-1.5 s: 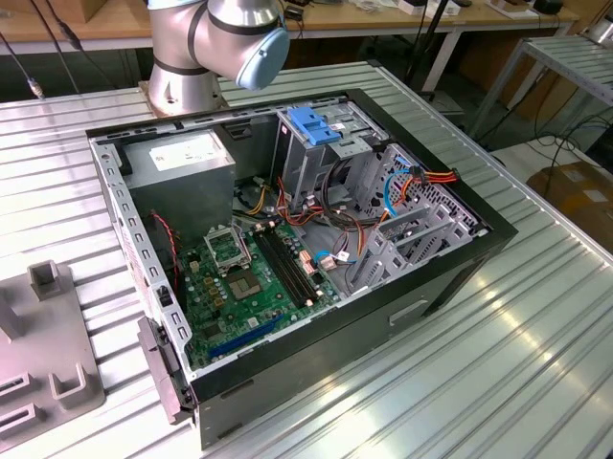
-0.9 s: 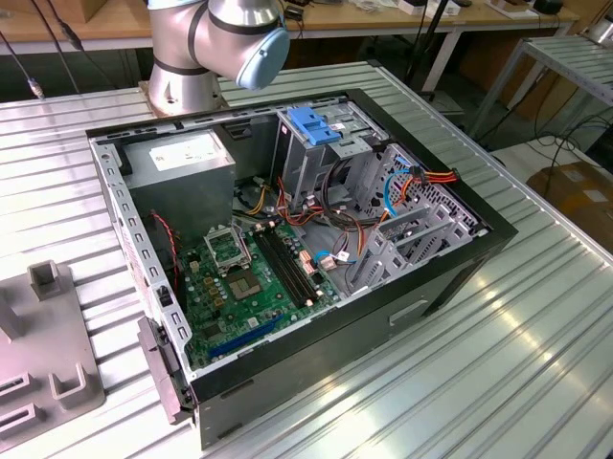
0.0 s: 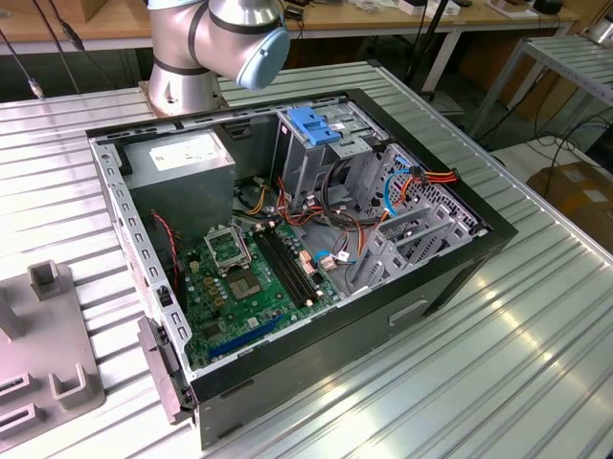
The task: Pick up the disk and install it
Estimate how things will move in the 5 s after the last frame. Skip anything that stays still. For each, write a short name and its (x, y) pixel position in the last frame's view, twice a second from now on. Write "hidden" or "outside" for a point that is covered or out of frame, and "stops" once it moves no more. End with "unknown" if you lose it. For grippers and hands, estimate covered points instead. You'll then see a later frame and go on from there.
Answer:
hard disk in blue caddy: hidden hidden hidden hidden hidden (3, 161) (4, 156) (6, 150) (8, 143) (9, 136) (11, 128)

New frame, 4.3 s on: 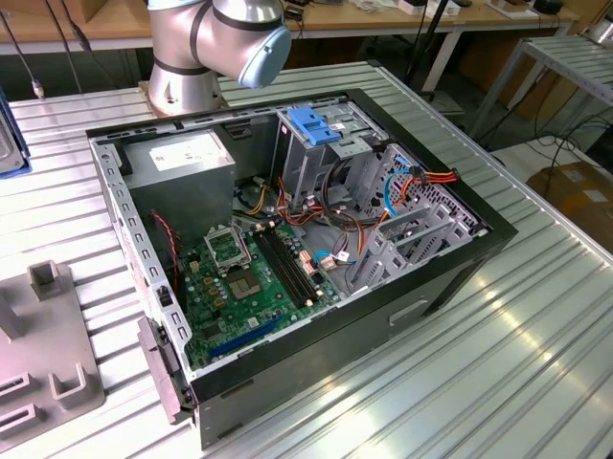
hard disk in blue caddy: (9, 140) (11, 131) (13, 124) (15, 116) (17, 110) (18, 106) (20, 102) (21, 98) (23, 94) (25, 91) (27, 90)

